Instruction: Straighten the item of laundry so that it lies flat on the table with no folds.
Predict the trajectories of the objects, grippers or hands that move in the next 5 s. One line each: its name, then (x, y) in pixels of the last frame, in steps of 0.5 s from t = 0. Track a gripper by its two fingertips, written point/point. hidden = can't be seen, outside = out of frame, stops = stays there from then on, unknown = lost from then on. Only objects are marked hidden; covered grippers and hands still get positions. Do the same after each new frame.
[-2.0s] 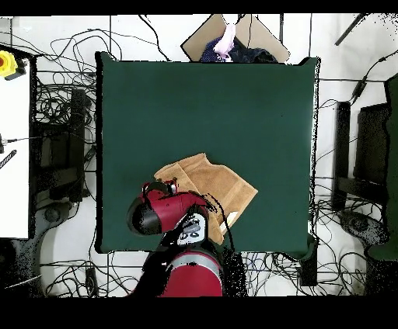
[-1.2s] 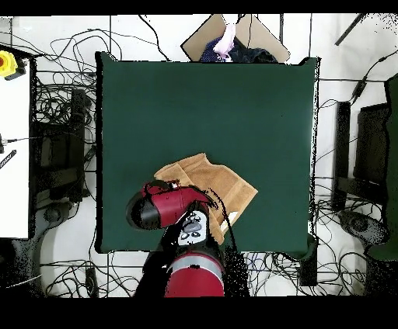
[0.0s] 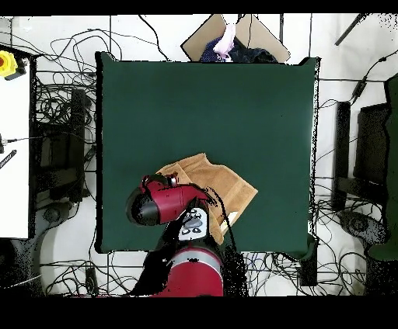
gripper: (161, 175)/(172, 174) (156, 173)/(167, 172) (157, 172)/(167, 171) (165, 171)/(176, 172) (164, 168)/(175, 168) (163, 175)/(174, 175) (168, 174)/(179, 173) (170, 173)/(181, 173) (172, 172)/(179, 172) (173, 172)/(173, 172) (167, 186)/(167, 186)

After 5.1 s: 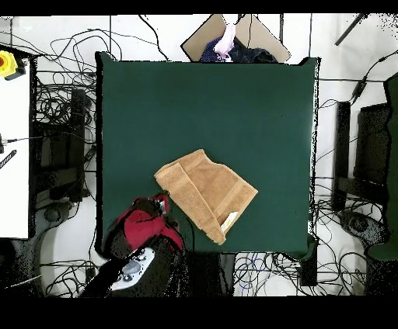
gripper: (165, 190)/(165, 190) (170, 196)/(170, 196) (183, 193)/(193, 194) (169, 191)/(180, 192) (156, 175)/(167, 175) (157, 172)/(168, 172) (161, 165)/(172, 166) (157, 158)/(168, 158) (158, 173)/(169, 173) (163, 181)/(173, 181) (170, 183)/(181, 183)

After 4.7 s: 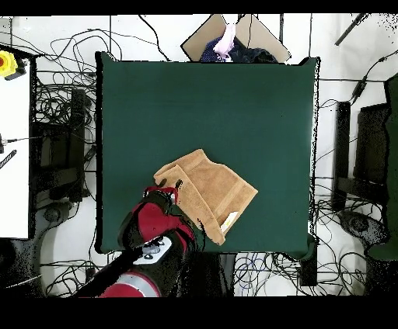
gripper: (167, 181)/(177, 181) (175, 183)/(185, 183) (174, 178)/(184, 179) (170, 171)/(181, 173) (159, 169)/(171, 170) (159, 173)/(170, 173) (157, 164)/(168, 166) (161, 167)/(171, 171) (171, 179)/(181, 183) (187, 184)/(197, 187) (182, 186)/(192, 187)

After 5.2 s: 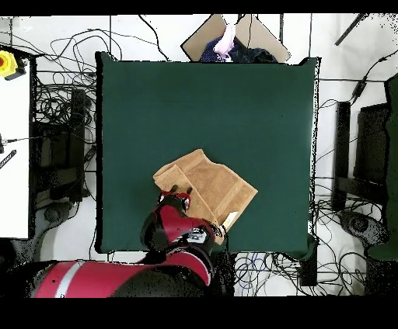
gripper: (176, 188)/(186, 188) (165, 184)/(176, 184) (158, 181)/(168, 181) (159, 180)/(164, 179) (161, 179)/(161, 179) (154, 179)/(157, 179) (157, 172)/(168, 170) (155, 161)/(166, 159) (158, 171)/(168, 168) (172, 181)/(182, 180) (171, 181)/(182, 180)

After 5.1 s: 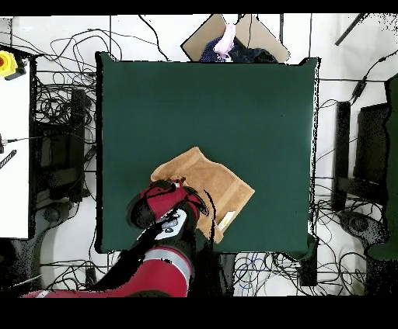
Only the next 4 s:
tan towel: (201, 192) (201, 192) (201, 193) (198, 197) (194, 203) (197, 205) stops
gripper: (171, 180)/(181, 179) (168, 178)/(178, 177) (168, 180)/(168, 180) (160, 201)/(160, 201) (155, 217)/(155, 217) (178, 226)/(178, 226) (184, 233)/(184, 233) (181, 234)/(181, 234) (178, 237)/(178, 237)

